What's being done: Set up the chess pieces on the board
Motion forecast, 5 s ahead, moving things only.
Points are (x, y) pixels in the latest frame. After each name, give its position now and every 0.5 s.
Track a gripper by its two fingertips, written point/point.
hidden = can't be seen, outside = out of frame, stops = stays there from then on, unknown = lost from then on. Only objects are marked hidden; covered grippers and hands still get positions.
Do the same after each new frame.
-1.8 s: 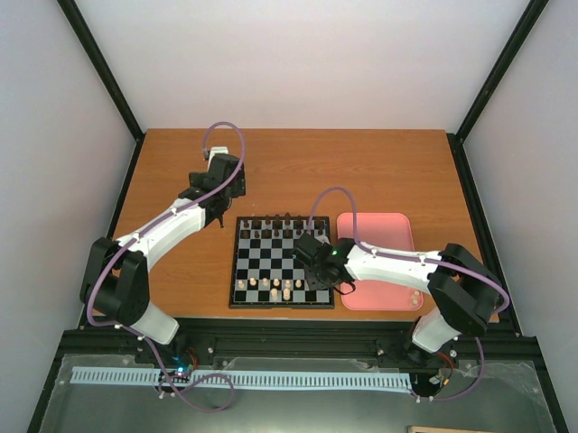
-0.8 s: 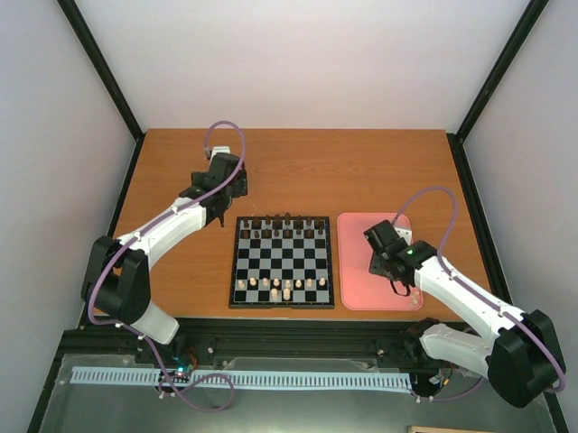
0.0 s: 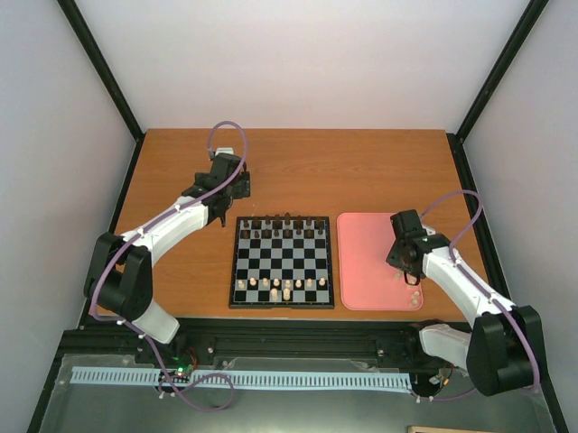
white chess bishop: hidden hidden hidden hidden hidden (325, 252) (307, 265) hidden hidden hidden hidden
robot's right gripper: (402, 260)/(412, 265) (400, 262)/(406, 265) (401, 261)/(404, 262) (388, 238)/(391, 239) (351, 229)/(354, 229) (325, 247)/(327, 247) (313, 258)/(315, 257) (283, 269)/(285, 267) (260, 274)/(261, 272) (257, 290)/(258, 288) (258, 292)/(259, 290)

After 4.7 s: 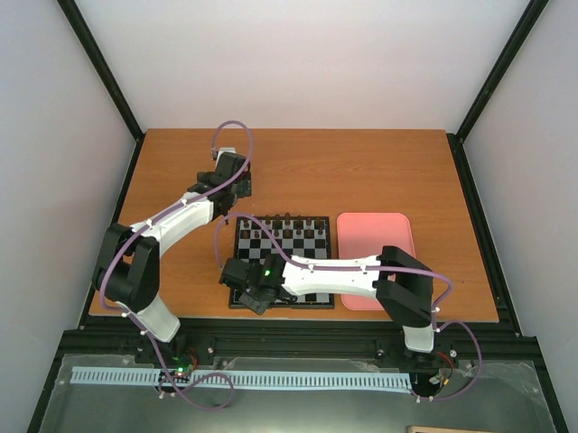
robot's right gripper: (257, 294)/(258, 292) (257, 293)/(259, 291) (258, 296)/(260, 294) (258, 293)/(260, 291) (258, 293)/(260, 291) (259, 294)/(261, 291) (259, 295)/(263, 289) (255, 284)/(264, 273) (330, 247)/(346, 242) (376, 266)/(393, 269) (391, 267)/(407, 272)

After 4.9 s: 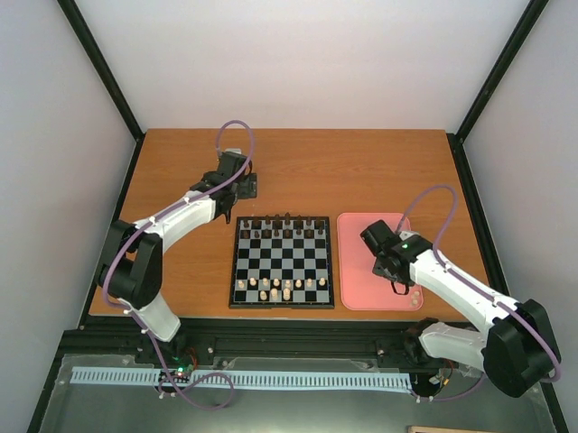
robot's right gripper: (390, 266)/(406, 272) (395, 268)/(409, 274) (396, 269)/(405, 273) (398, 269)/(400, 270) (362, 243)/(364, 243) (304, 278)/(306, 277) (298, 287)/(300, 286) stops

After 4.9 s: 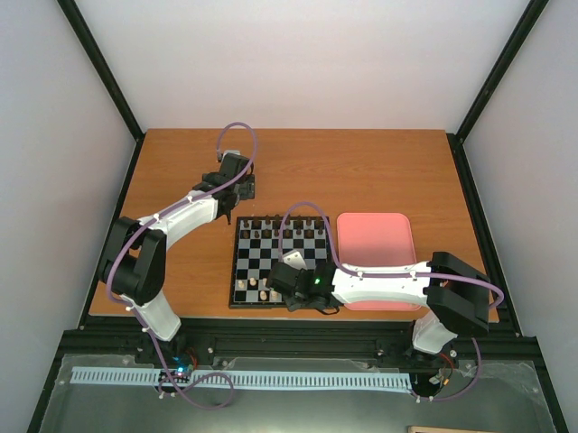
robot's right gripper: (295, 289)/(298, 287) (294, 290)/(299, 288) (294, 290)/(304, 285) (298, 278)/(332, 266) (362, 259)/(397, 264) (395, 267)/(414, 276) (407, 266)/(422, 276) (412, 269)/(419, 273) (414, 268)/(415, 269) (401, 254)/(402, 254) (351, 242)/(352, 242)

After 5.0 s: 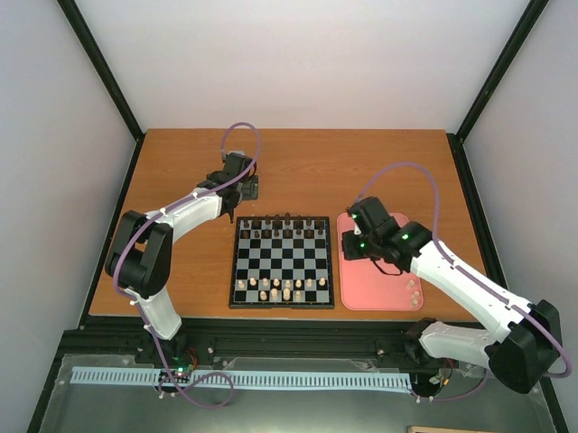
robot's right gripper: (347, 243)/(349, 243) (306, 253)/(307, 252) (263, 266)/(264, 265) (245, 289)/(246, 288) (246, 288)/(247, 287) (245, 289)/(246, 288) (247, 291)/(248, 290) stops

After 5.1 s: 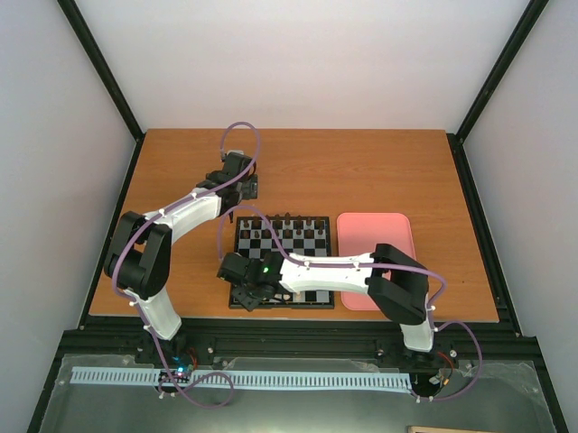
robot's right gripper: (245, 295)/(252, 287) (253, 274)/(267, 262) (351, 264)/(369, 262) (395, 276)/(416, 284) (401, 272)/(417, 281) (403, 273)/(417, 282) (407, 282)/(416, 287) (409, 279)/(413, 281) (365, 253)/(369, 254) (310, 285)/(314, 283) (306, 293)/(310, 292)

